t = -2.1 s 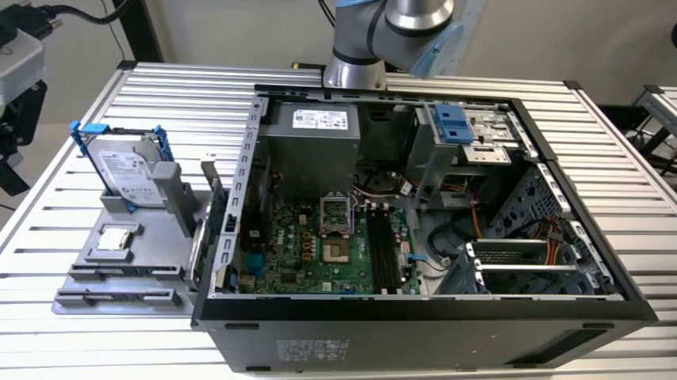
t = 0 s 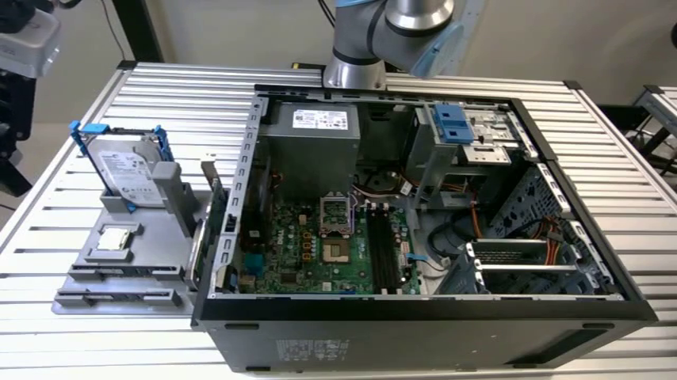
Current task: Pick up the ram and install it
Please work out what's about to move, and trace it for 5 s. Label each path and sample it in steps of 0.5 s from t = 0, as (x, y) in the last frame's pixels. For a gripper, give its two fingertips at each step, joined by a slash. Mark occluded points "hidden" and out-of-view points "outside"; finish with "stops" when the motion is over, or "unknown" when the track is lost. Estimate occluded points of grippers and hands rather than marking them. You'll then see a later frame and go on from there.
gripper: (15, 192)/(15, 192) (15, 192)/(15, 192) (14, 192)/(14, 192) (13, 193)/(13, 193) (13, 193)/(13, 193) (12, 193)/(12, 193) (12, 193)/(12, 193) (12, 193)/(12, 193) (12, 193)/(12, 193) (25, 149)/outside (25, 149)/outside

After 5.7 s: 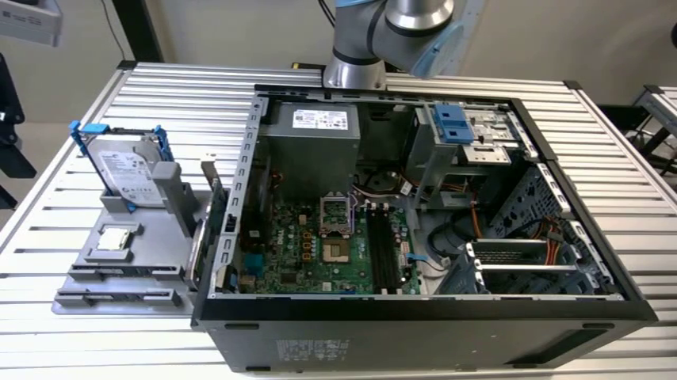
gripper: (26, 149)/outside (31, 153)/outside (42, 159)/outside (51, 162)/(7, 235) (58, 166)/(16, 238) (62, 172)/(22, 243) (66, 178)/(26, 248) (70, 183)/(31, 253) (74, 187)/(35, 257) (78, 192)/(39, 261) (81, 196)/(43, 264)

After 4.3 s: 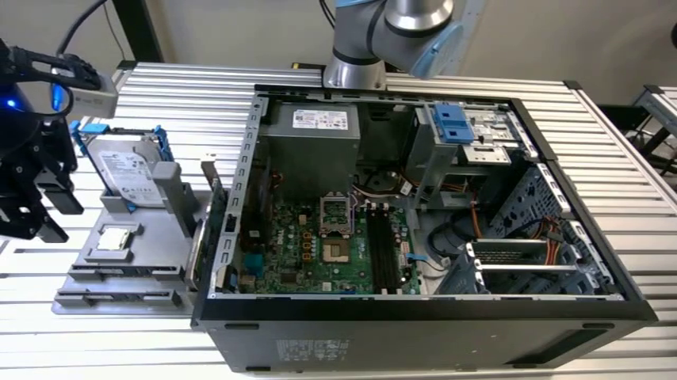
gripper: (77, 190)/(37, 259) (80, 194)/(41, 263) (82, 198)/(45, 267) (85, 203)/(49, 271) (88, 208)/(53, 276) (91, 212)/(57, 279) (91, 212)/(57, 280) (94, 217)/(62, 283) (98, 221)/(66, 287) (101, 226)/(70, 292) (104, 231)/(74, 297)

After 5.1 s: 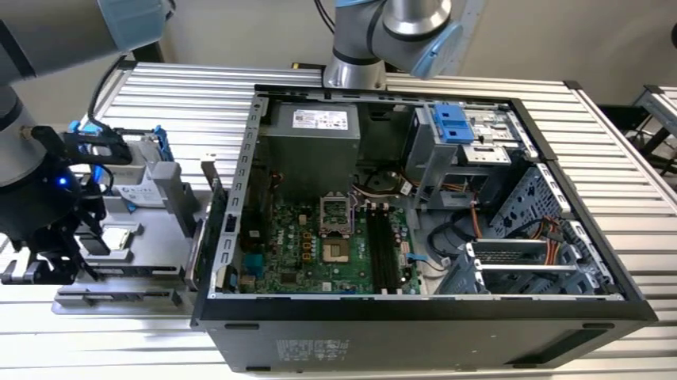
gripper: (104, 232)/(74, 298) (107, 238)/(78, 303) (109, 243)/(81, 308) (111, 249)/(84, 314) (114, 253)/(87, 318) (116, 257)/(90, 321) (118, 260)/(92, 324) stops

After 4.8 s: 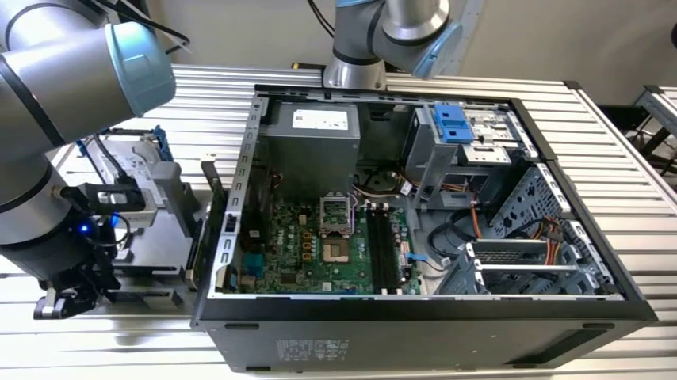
gripper: (118, 263)/(92, 327) (118, 263)/(92, 327) (118, 263)/(92, 327) (118, 263)/(92, 327) (110, 297)/(110, 297) (110, 298)/(110, 298) (110, 298)/(110, 298) (110, 298)/(110, 298) (108, 296)/(108, 296) stops

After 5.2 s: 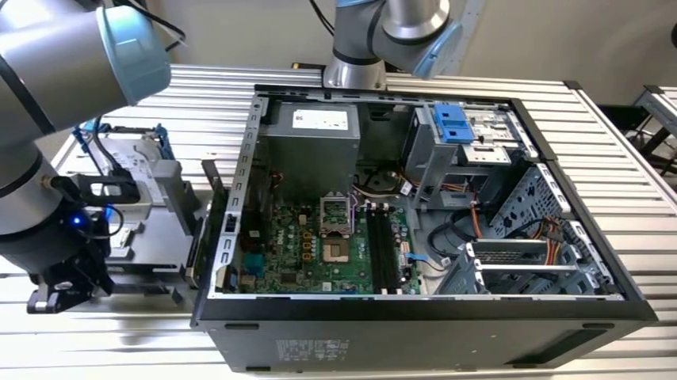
RAM stick: (111, 288) (108, 286) (105, 284) (103, 281) (102, 280) (101, 279) (100, 278) (98, 277) (96, 274) (94, 271) (92, 269)
gripper: (105, 293)/(105, 293) (102, 291)/(102, 291) (100, 288)/(100, 288) (98, 286)/(98, 286) (96, 285)/(96, 285) (95, 284)/(95, 284) (95, 283)/(95, 283) (93, 281)/(93, 281) (91, 279)/(91, 279) (88, 276)/(88, 276) (86, 274)/(86, 274)

